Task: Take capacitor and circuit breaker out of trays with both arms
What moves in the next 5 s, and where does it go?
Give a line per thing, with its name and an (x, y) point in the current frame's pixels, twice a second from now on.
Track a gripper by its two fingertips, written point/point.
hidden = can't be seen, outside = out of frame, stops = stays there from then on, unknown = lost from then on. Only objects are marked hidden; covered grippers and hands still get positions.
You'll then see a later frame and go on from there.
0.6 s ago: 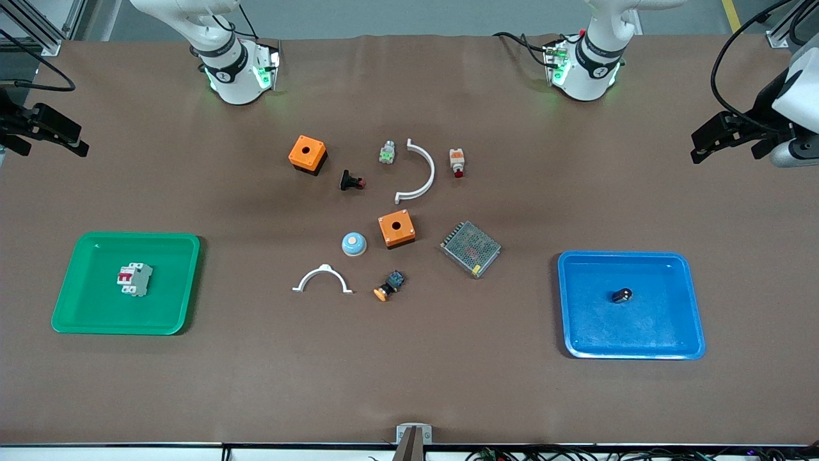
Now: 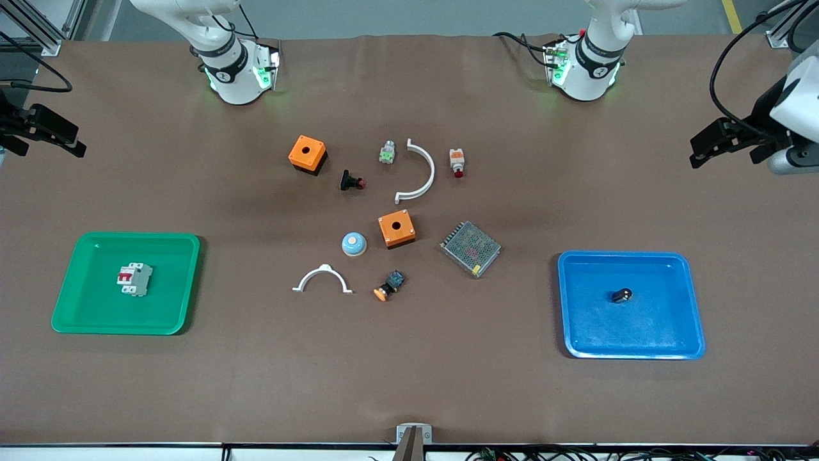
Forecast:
white circuit breaker with red switches: (134, 279) (134, 279) (134, 279) (134, 279) (134, 279) (134, 279) (134, 279) (134, 279) (134, 267) (178, 248) (259, 233)
small black capacitor: (622, 296) (622, 296) (622, 296) (622, 296) (622, 296) (622, 296) (622, 296) (623, 296) (613, 282) (567, 261) (501, 241)
robot's left gripper: (693, 164)/(749, 160) (672, 219)/(720, 214) (656, 265)/(696, 259) (629, 292)/(664, 285) (619, 296)/(647, 291) (614, 299)/(637, 295) (615, 299)/(633, 295) (620, 301)/(632, 299) (619, 287)/(632, 285) (569, 270)/(582, 268) (501, 245)/(513, 241)
robot's right gripper: (29, 151)/(82, 153) (30, 150)/(82, 151) outside/(40, 188) (7, 244)/(46, 253) (61, 275)/(97, 280) (100, 290)/(134, 292) (115, 283)/(147, 285) (126, 281)/(146, 282) (115, 271)/(129, 271) (175, 250)/(190, 251) (255, 233)/(269, 233)

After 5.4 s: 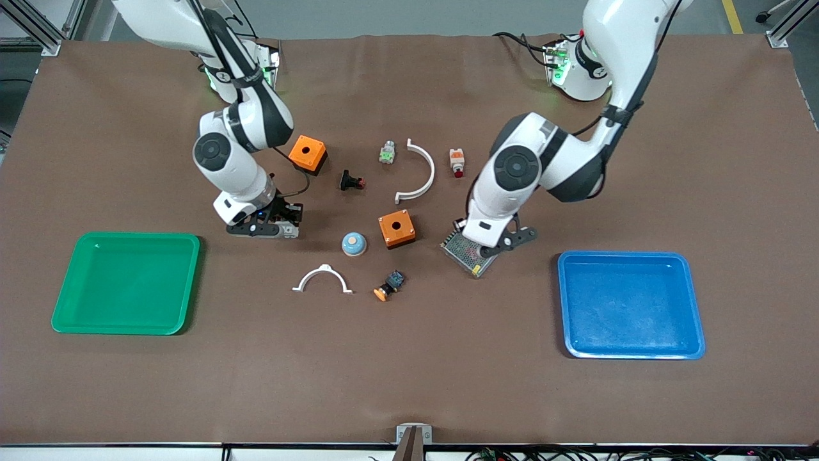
white circuit breaker with red switches: (288, 222) (307, 213) stops
small black capacitor: (461, 225) hidden hidden hidden (438, 211) stops
robot's left gripper: (469, 230)/(481, 225) (435, 212)/(445, 207) (429, 214)/(442, 207) (424, 230)/(453, 213) (468, 245)/(508, 233) (563, 237)/(612, 229) (641, 205)/(696, 199) (666, 168)/(723, 166) (673, 144)/(728, 141) (684, 145)/(738, 140) (683, 151)/(737, 146)
robot's right gripper: (283, 223)/(296, 223) (301, 213)/(314, 214) (290, 216)/(316, 218) (234, 223)/(272, 226) (114, 200)/(158, 200) (42, 164)/(90, 168) (22, 164)/(72, 169) (25, 161)/(74, 164) (39, 155)/(88, 160) (33, 145)/(84, 149) (34, 147)/(85, 151)

